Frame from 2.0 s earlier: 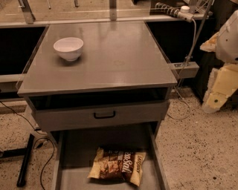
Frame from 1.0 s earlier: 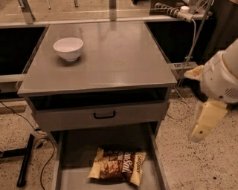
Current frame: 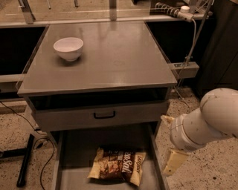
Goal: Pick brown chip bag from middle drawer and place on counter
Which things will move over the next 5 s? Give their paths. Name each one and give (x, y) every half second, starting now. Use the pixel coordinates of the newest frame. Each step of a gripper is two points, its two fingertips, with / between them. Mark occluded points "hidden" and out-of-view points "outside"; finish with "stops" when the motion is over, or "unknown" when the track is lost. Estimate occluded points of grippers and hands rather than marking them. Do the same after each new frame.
robot gripper: (161, 117)/(165, 174) (159, 120)/(163, 176) (154, 130)/(156, 180) (147, 136)/(148, 182) (145, 138)/(145, 182) (141, 142)/(142, 185) (133, 148)/(134, 189) (128, 149)/(128, 189) (122, 150)/(121, 189) (120, 150)/(118, 186) (118, 155)/(116, 179)

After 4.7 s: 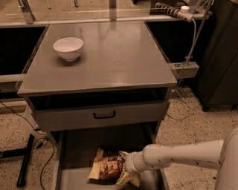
brown chip bag: (117, 167) (117, 167) (117, 167) (118, 165) (119, 160) (126, 152) (132, 145) (136, 136) (138, 123) (145, 93) (148, 79)
robot gripper: (119, 151)/(117, 184) (117, 156)/(116, 176) (117, 158)/(116, 172) (117, 157)/(116, 168) (118, 152)/(117, 162) (126, 143)/(126, 153) (132, 135)/(132, 146) (135, 126)/(136, 138) (137, 112)/(138, 125) (144, 81)/(145, 96) (147, 67)/(148, 82)

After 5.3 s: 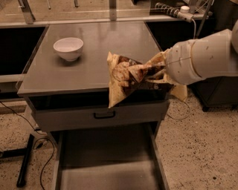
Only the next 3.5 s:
brown chip bag: (147, 77) (144, 63) (141, 49) (133, 49) (126, 52) (126, 52) (126, 52) (127, 50)
robot gripper: (145, 65)/(146, 80) (144, 51)/(144, 65) (142, 38)/(141, 50) (135, 39)/(134, 50) (128, 43)/(126, 54) (128, 42)/(126, 54) (128, 42)/(126, 54) (128, 37)/(126, 62)

